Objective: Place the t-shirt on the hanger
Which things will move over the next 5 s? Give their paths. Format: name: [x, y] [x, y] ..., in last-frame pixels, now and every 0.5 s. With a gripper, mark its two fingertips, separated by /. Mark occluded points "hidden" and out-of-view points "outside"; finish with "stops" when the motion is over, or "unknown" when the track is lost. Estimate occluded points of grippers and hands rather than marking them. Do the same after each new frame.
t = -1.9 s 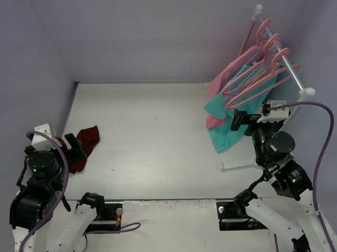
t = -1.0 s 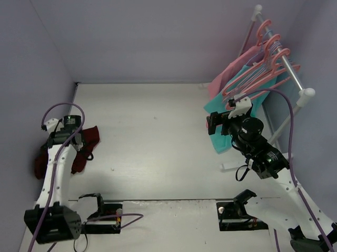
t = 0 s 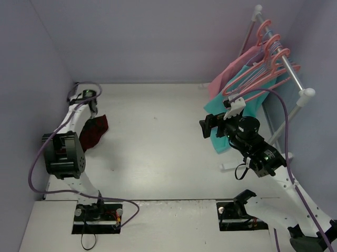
dark red t-shirt: [84, 139] [122, 124] [140, 138] [147, 144] [147, 144] [147, 144] [147, 144] [146, 144] [135, 122] [130, 113] [138, 132]
robot's left gripper: [85, 129]/[85, 129] [99, 92]/[99, 92] [109, 144]/[125, 143] [116, 138]/[130, 137] [127, 128]/[133, 128] [130, 129]/[137, 129] [125, 127]/[125, 127] [119, 133]/[119, 133] [105, 103]/[105, 103] [98, 93]/[98, 93] [144, 139]/[153, 138]
robot's right gripper: [201, 121]/[221, 115] [191, 112]/[210, 103] [180, 119]/[195, 110] [164, 134]/[170, 130] [158, 139]/[165, 135] [157, 139]/[164, 134] [145, 149]/[151, 144] [135, 154]/[137, 153] [143, 113]/[143, 113] [163, 104]/[164, 103] [174, 131]/[180, 126]

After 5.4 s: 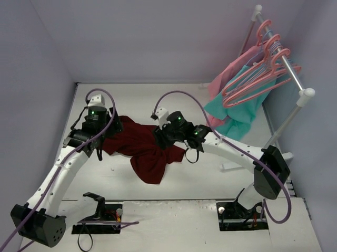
dark red t-shirt: [144, 146] [144, 146] [143, 147] [145, 148] [145, 149] [143, 149] [144, 149] [148, 149] [152, 149] stops
robot's left gripper: [109, 129]/[122, 125] [105, 147]/[116, 142] [120, 138]/[120, 138] [138, 151]/[149, 148] [92, 138]/[101, 131] [85, 148]/[94, 140] [88, 148]/[97, 141] [111, 143]/[120, 138] [118, 139]/[127, 135] [121, 134]/[129, 128] [131, 133]/[137, 129]
robot's right gripper: [157, 143]/[162, 137] [147, 154]/[153, 147] [152, 150]/[157, 143] [170, 130]/[178, 125] [132, 147]/[138, 139] [120, 164]/[125, 153] [133, 151]/[133, 151] [158, 127]/[158, 127] [171, 144]/[171, 144] stops

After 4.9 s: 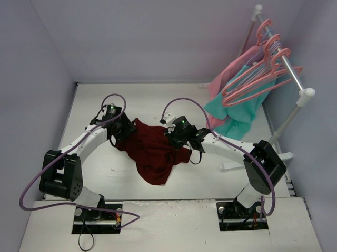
dark red t-shirt: [152, 149] [152, 149] [153, 149] [145, 136] [134, 118] [133, 129] [135, 150] [136, 156] [135, 147] [128, 79] [129, 63]
robot's left gripper: [128, 135]/[135, 130] [137, 134]/[137, 134] [137, 132]/[137, 132] [133, 130]/[134, 130] [82, 94]/[90, 87] [86, 104]/[96, 98] [125, 141]/[134, 141] [140, 131]/[147, 133] [145, 138]/[145, 138] [114, 45]/[114, 45] [92, 65]/[92, 65]
robot's right gripper: [171, 144]/[171, 144] [161, 139]/[165, 135] [139, 137]/[145, 130] [141, 137]/[141, 137] [110, 83]/[110, 83] [148, 89]/[148, 89] [173, 154]/[173, 154] [171, 154]/[171, 154] [172, 152]/[172, 152] [158, 65]/[158, 65] [160, 78]/[160, 78]

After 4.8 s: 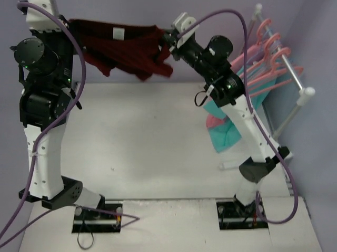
dark red t-shirt: [125, 47] [133, 81] [141, 115] [144, 126] stops
pink plastic hanger: [264, 83] [264, 83] [264, 83] [264, 83] [264, 83] [264, 83] [265, 83] [266, 87] [267, 88] [265, 96] [259, 104]
robot's left gripper: [72, 23]/[72, 23] [118, 125]/[118, 125] [131, 139]/[131, 139] [135, 131]/[135, 131] [136, 130]/[136, 130] [135, 132]/[135, 132] [136, 133]/[136, 133] [136, 133]/[136, 133] [136, 134]/[136, 134] [137, 135]/[137, 135] [138, 137]/[138, 137]
robot's right gripper: [161, 32]/[161, 32] [172, 134]/[172, 134] [174, 141]/[182, 135] [216, 88]/[230, 91] [252, 74]/[266, 85] [251, 71]/[264, 82] [253, 76]/[260, 83] [266, 86]/[266, 86] [268, 87]/[269, 87] [265, 95]/[266, 96] [256, 101]/[257, 101]

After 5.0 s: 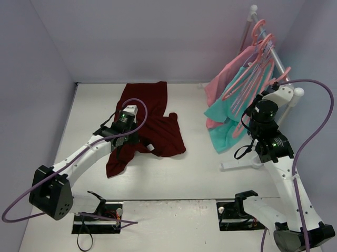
dark red t-shirt: [144, 127] [144, 127] [144, 127] [144, 126] [143, 126] [141, 127] [137, 127] [135, 126] stops
pink plastic hanger: [259, 104] [264, 103] [267, 101] [258, 118] [230, 138] [195, 149] [183, 142] [172, 136] [170, 134] [171, 128] [170, 127]
robot's left gripper: [138, 137]/[138, 137] [139, 139]/[139, 139] [138, 139]/[138, 139] [136, 136]/[136, 136] [132, 131]/[132, 131] [117, 129]/[117, 129] [116, 119]/[116, 119] [117, 113]/[117, 113] [119, 115]/[119, 115] [118, 117]/[118, 117] [115, 113]/[115, 113]
robot's right gripper: [256, 101]/[257, 101] [262, 102]/[262, 102] [268, 96]/[268, 96] [260, 120]/[260, 120] [230, 138]/[230, 138] [199, 148]/[199, 148] [191, 139]/[191, 138] [183, 134]/[183, 134] [181, 132]/[181, 132] [182, 127]/[182, 127] [181, 126]/[181, 126]

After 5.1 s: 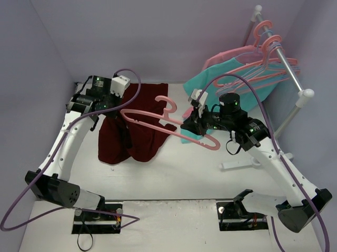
dark red t-shirt: [134, 124] [134, 124] [134, 124] [137, 119] [124, 111] [119, 117] [120, 120] [122, 129] [121, 130] [118, 129] [117, 130]
pink plastic hanger: [170, 127] [170, 128] [170, 130] [166, 119] [156, 100] [149, 106] [148, 106] [149, 111] stops
robot's left gripper: [115, 111]/[115, 111] [117, 113]/[117, 113] [122, 113]/[122, 113] [127, 99]/[127, 99] [115, 68]/[115, 68] [128, 97]/[128, 97] [128, 62]/[128, 62] [146, 97]/[146, 97] [145, 97]/[145, 98] [136, 86]/[144, 94] [123, 92]/[130, 100]
robot's right gripper: [181, 126]/[182, 126] [182, 126]/[182, 125] [181, 129]/[181, 129] [175, 119]/[175, 118] [168, 91]/[168, 91] [156, 118]/[157, 118] [163, 83]/[163, 83] [159, 111]/[159, 111] stops

